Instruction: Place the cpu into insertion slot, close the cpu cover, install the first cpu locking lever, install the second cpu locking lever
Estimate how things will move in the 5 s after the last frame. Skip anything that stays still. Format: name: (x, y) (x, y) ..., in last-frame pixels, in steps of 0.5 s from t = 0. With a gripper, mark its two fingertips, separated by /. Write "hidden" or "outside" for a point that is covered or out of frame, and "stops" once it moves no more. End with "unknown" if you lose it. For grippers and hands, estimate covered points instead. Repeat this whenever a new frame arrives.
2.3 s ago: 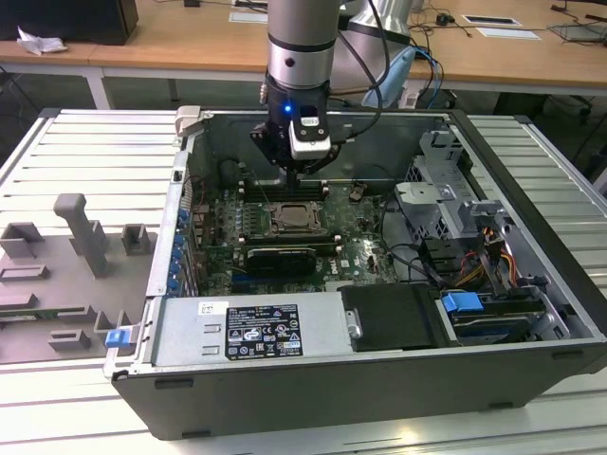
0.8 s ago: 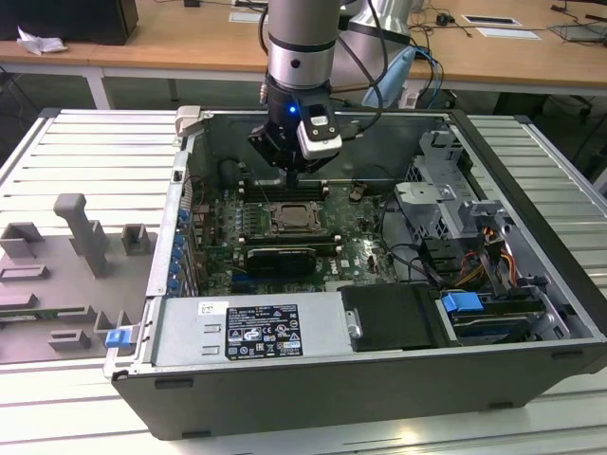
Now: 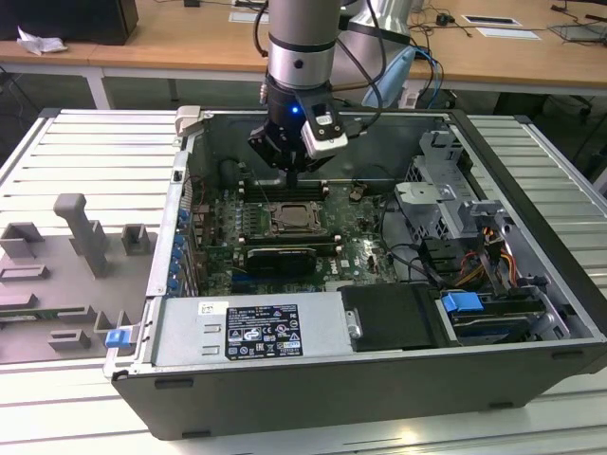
gripper: (292, 192)/(292, 191) (292, 192)/(291, 192) (291, 192)/(291, 192) (291, 192)/(291, 192) (290, 192)/(290, 192) (287, 192)/(287, 192) (281, 192)/(280, 192) (273, 193)/(272, 193) (257, 193)/(257, 193) (248, 189)/(248, 189) (248, 185)/(248, 185)

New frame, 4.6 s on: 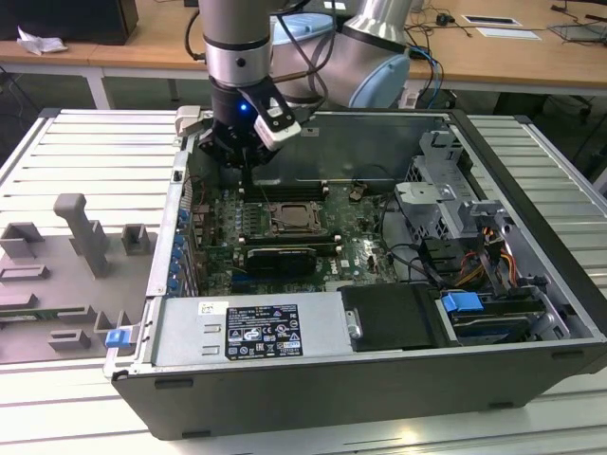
metal CPU locking lever: (261, 189) (263, 189) (264, 189) (266, 189) (267, 189) (268, 189) (269, 189) (271, 189) (282, 192) (289, 194) (289, 194)
gripper: (248, 188)/(248, 188) (249, 186)/(248, 186) (253, 186)/(253, 186) (258, 185)/(257, 186) (261, 185)/(260, 185) (262, 185)/(262, 185) (264, 185)/(264, 185) (267, 185)/(266, 185) (268, 185)/(268, 185) (272, 186)/(272, 186) (278, 187)/(277, 187)

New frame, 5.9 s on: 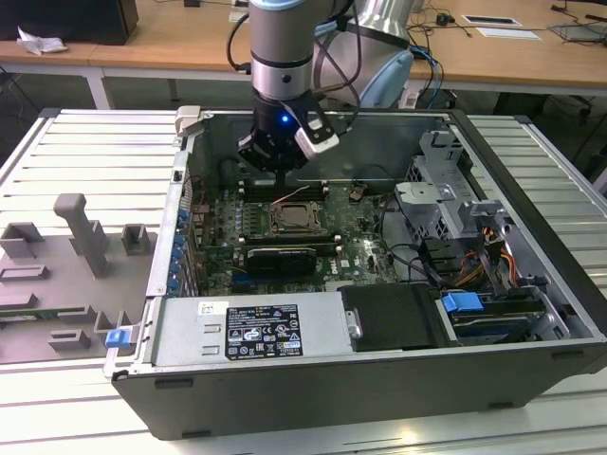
gripper: (280, 189)/(280, 190) (284, 191)/(284, 191) (289, 192)/(289, 192) (294, 192)/(294, 192) (299, 194)/(299, 194) (301, 197)/(301, 197) (302, 199)/(302, 199) stops

